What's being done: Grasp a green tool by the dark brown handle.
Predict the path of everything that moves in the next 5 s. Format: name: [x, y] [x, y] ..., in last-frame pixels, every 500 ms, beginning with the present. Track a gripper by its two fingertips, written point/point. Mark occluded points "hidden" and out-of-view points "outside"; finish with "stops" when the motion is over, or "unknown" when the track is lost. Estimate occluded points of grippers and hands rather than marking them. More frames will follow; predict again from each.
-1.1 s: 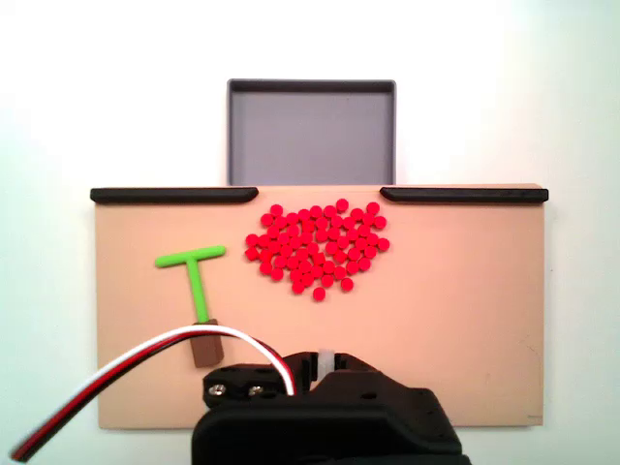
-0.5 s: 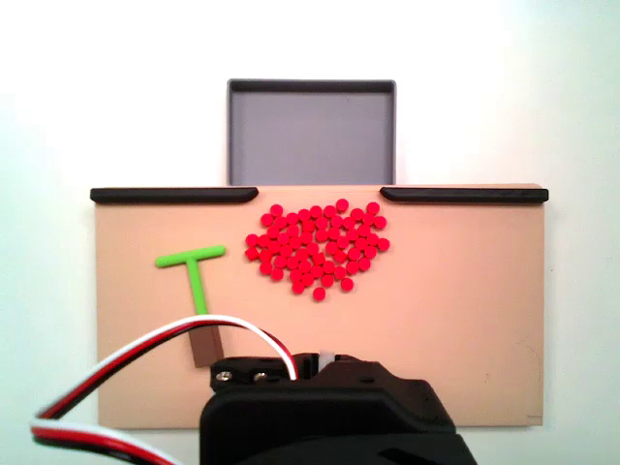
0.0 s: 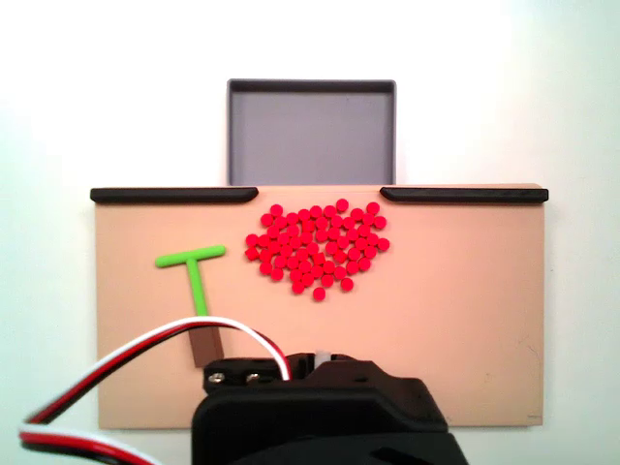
black robot gripper: [316, 356]/[330, 356] [252, 356]/[268, 354] [207, 356]/[232, 351] [192, 357]/[231, 349] [191, 354]/[238, 344] [192, 356]/[242, 346] [189, 354]/[238, 343] [186, 352]/[233, 341] [187, 351]/[228, 342] [192, 350]/[223, 343] [194, 346]/[225, 340]

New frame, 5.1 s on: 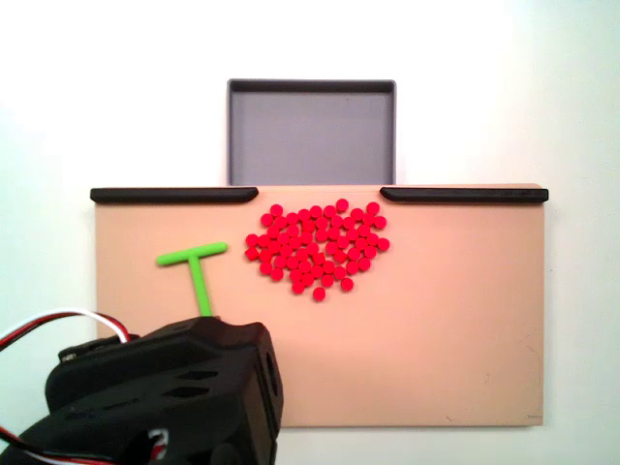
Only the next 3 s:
green T-shaped tool with brown handle: [201, 300] [198, 298] [234, 284] [270, 292] [302, 309] [322, 321] [321, 322]
black robot gripper: [195, 346]/[225, 340] [190, 342]/[220, 337] [221, 325]/[252, 322] [255, 332]/[286, 332] [284, 350]/[314, 352] [303, 363]/[333, 365] [303, 363]/[333, 365]

